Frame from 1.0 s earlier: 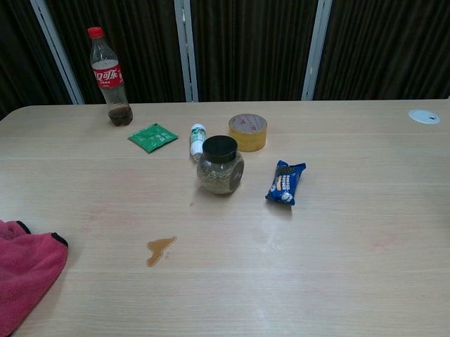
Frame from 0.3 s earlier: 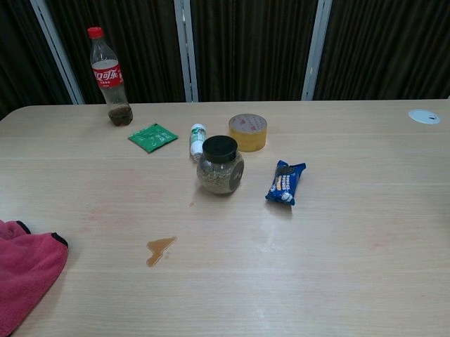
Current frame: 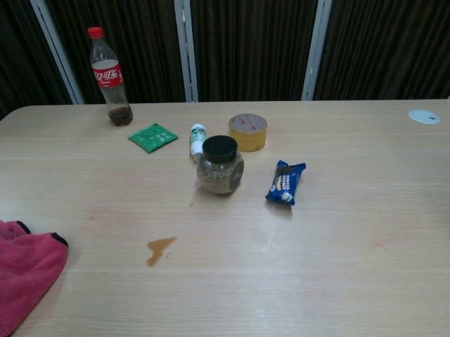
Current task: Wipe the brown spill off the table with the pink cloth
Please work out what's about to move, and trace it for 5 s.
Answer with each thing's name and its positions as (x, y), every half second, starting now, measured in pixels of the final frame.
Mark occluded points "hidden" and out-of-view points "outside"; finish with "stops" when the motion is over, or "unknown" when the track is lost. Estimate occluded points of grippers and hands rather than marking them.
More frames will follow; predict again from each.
pink cloth with black trim: (14, 270) (14, 270) (14, 270) (15, 270) (30, 258) (83, 211) (129, 218) (159, 240) (184, 257) (155, 246) (81, 216)
robot's left hand: outside outside outside outside (12, 217) (69, 160) (122, 183) (154, 215) (194, 238) (156, 222) (68, 183)

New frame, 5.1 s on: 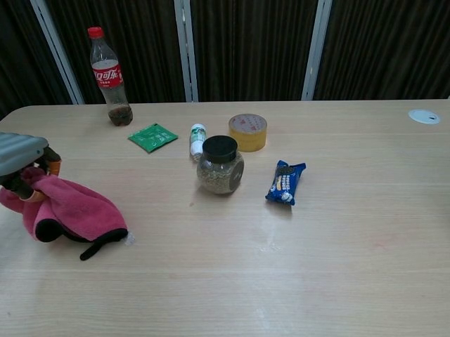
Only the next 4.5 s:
pink cloth with black trim: (65, 210) (88, 214) (162, 244) (200, 254) (156, 227) (102, 194) (89, 184) (86, 196) (79, 209) (79, 209)
robot's left hand: (52, 178) (79, 186) (159, 216) (197, 225) (140, 193) (85, 163) (81, 137) (65, 134) outside outside

